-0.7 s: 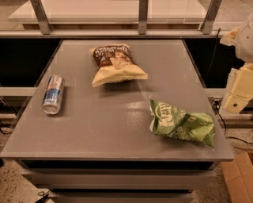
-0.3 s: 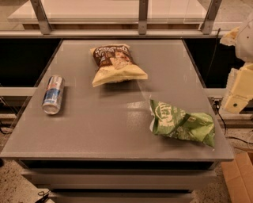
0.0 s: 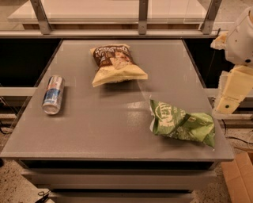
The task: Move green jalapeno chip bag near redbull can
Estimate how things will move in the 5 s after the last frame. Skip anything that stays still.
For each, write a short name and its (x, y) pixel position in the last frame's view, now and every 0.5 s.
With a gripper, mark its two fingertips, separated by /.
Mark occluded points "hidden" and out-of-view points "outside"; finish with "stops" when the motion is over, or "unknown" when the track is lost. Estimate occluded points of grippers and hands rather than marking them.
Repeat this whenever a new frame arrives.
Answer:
green jalapeno chip bag: (182, 123) (182, 123) (181, 122) (180, 122) (179, 121) (177, 112) (174, 102) (167, 102) (145, 100) (118, 101) (106, 100)
robot gripper: (217, 116)/(211, 46) (207, 126)/(198, 60) (199, 131)/(190, 76) (191, 132)/(184, 92) (183, 133)/(178, 109) (180, 123)/(176, 104) (177, 113)/(175, 99) (170, 112)/(168, 98) (151, 110)/(149, 96) (127, 110)/(124, 97) (116, 108)/(113, 95)

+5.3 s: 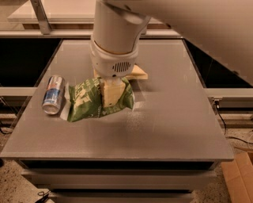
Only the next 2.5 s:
green jalapeno chip bag: (98, 99) (93, 93) (88, 88) (86, 87) (84, 86) (83, 85)
robot gripper: (108, 107)/(106, 94) (102, 101)/(101, 88) (96, 95)/(95, 83) (94, 94)/(93, 83) (92, 93)/(91, 82) (90, 93)/(90, 81)

